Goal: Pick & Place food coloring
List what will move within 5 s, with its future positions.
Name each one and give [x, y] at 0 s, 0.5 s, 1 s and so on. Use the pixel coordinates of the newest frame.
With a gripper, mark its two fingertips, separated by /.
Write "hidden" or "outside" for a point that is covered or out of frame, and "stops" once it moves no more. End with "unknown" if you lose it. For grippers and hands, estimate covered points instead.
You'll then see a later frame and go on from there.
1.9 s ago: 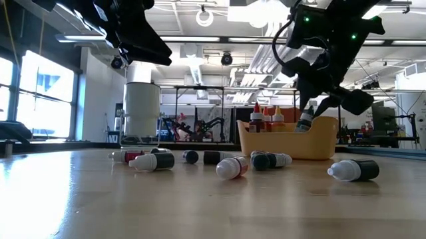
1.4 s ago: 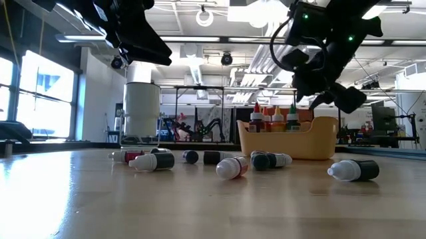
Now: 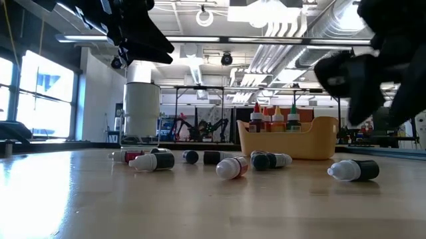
dark bottle with white cap: [354, 170] [356, 171] [339, 102] hidden hidden hidden hidden hidden hidden hidden hidden
black bottle with white cap: [219, 158] [219, 158] [219, 158] [219, 158] [219, 158] [219, 158] [219, 158] [219, 158] [219, 158] [220, 159] [231, 147]
robot's left gripper: [173, 60]/[175, 49] [173, 60]/[174, 49] [173, 60]/[175, 49] [173, 60]/[175, 49] [177, 69]/[182, 56] [204, 67]/[209, 50] [231, 80]/[234, 69] [227, 130]/[233, 131] [218, 154]/[224, 156] [216, 159]/[222, 163] [223, 157]/[226, 159]
robot's right gripper: [387, 123]/[351, 122] [372, 189]/[345, 180] [322, 82]/[313, 81] [309, 103]/[309, 101] [303, 118]/[302, 114] [297, 62]/[290, 65] [325, 24]/[313, 27] outside outside outside [404, 23]/[385, 37]

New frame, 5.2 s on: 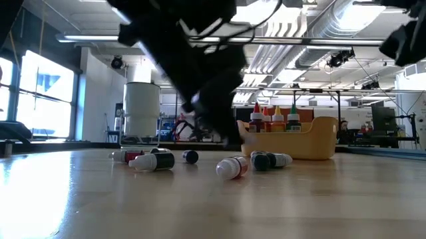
blue bottle with white cap: [278, 160] [278, 160] [278, 160] [278, 160] [278, 160] [278, 160] [278, 160] [279, 161] [288, 97] hidden hidden
robot's left gripper: [238, 139]/[241, 140] [274, 86]/[279, 85] [278, 107]/[285, 107] [271, 75]/[280, 74] [204, 20]/[210, 17] [170, 2]/outside [170, 4]/[174, 3] [170, 4]/[174, 3] [170, 4]/[173, 2] [171, 4]/[176, 1] [146, 92]/[149, 97]
robot's right gripper: [418, 52]/[402, 64] outside outside outside/[419, 81] [347, 46]/[328, 49] [299, 131]/[284, 128] [282, 170]/[270, 165] [278, 165]/[272, 164] [282, 95]/[283, 94] [299, 116]/[299, 114] [302, 114]/[300, 114]

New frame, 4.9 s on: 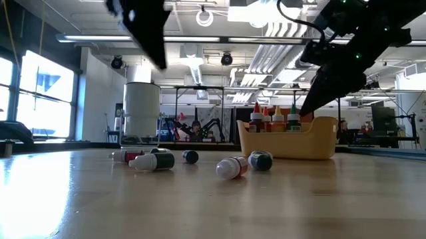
crimson bottle with white cap: [127, 156] [127, 156] [127, 156] [152, 143] [178, 129] hidden hidden hidden hidden hidden hidden
robot's left gripper: [160, 66]/[165, 70] [125, 131]/[125, 138] [134, 145]/[132, 149] [138, 164]/[136, 167] [192, 132]/[193, 132] [291, 61]/[295, 60] [285, 107]/[295, 107] [270, 36]/[279, 33] outside [173, 93]/[187, 92] [145, 141]/[157, 149]
robot's right gripper: [300, 115]/[299, 114] [304, 113]/[301, 113] [304, 113]/[301, 113] [316, 110]/[310, 113] [415, 20]/[400, 32] outside outside [393, 12]/[380, 17] [313, 63]/[294, 65] [275, 137]/[259, 131] [276, 127]/[259, 124]

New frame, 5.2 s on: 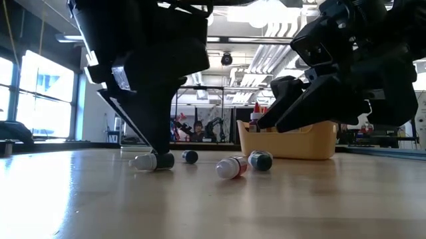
dark green bottle with white cap: [152, 161] [152, 161] [155, 161] [158, 161] [179, 151] [229, 126] [280, 101] hidden hidden hidden hidden
robot's left gripper: [153, 142]/[165, 150] [154, 149]/[161, 159] [148, 166]/[150, 179] [162, 173]/[171, 179] [163, 178]/[170, 182] [255, 104]/[263, 103] [286, 101]/[291, 100] [285, 101]/[297, 99] [267, 17]/[276, 12] outside outside
robot's right gripper: [276, 127]/[258, 123] [281, 127]/[261, 123] [281, 127]/[261, 123] [281, 127]/[261, 123] [308, 49]/[280, 64] outside outside outside [364, 12]/[343, 22] [314, 86]/[298, 92] [267, 125]/[240, 125]

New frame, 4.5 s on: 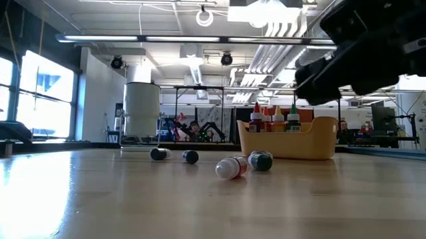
orange-red bottle with white cap: [232, 167] [231, 167] [239, 163] [234, 162] [233, 162] [242, 161] [255, 160] [269, 159] [275, 158] stops
green bottle with white cap: [260, 161] [260, 161] [261, 161] [261, 161] [261, 161] [268, 161] [279, 161] [291, 161] [302, 162] stops
robot's left gripper: outside outside outside [140, 0]/outside outside outside outside outside [148, 11]/[157, 8] [123, 113]/[135, 114] [162, 129]/[171, 129]
robot's right gripper: [314, 86]/[298, 92] [267, 125]/[240, 125] [228, 166]/[211, 159] [239, 130]/[228, 125] [230, 151]/[216, 143] [228, 181]/[216, 173] [244, 169]/[233, 162] [270, 169]/[255, 161] [295, 112]/[281, 109] [346, 59]/[331, 61] [366, 10]/[353, 20]

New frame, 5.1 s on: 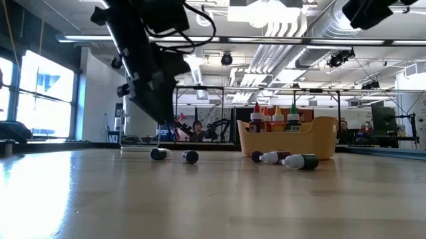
dark bottle with white cap: [160, 154] [160, 154] [160, 154] [160, 154] [160, 154] [167, 150] [198, 133] hidden hidden hidden hidden
robot's left gripper: [164, 123]/[172, 122] [171, 122]/[179, 118] [159, 140]/[168, 137] [153, 156]/[162, 155] [158, 159]/[167, 159] [159, 159]/[165, 160] [222, 119]/[227, 115] [281, 91]/[286, 87] [301, 101]/[311, 97] [301, 73]/[312, 66] [261, 15]/[270, 4]
robot's right gripper: [367, 14]/[353, 24] [364, 26]/[349, 35] [363, 25]/[348, 34] [363, 24]/[348, 34] [363, 24]/[348, 34] [363, 24]/[348, 34] [363, 24]/[348, 34] [362, 22]/[347, 31] [362, 22]/[347, 31] [370, 35]/[353, 44] [359, 87]/[334, 87]

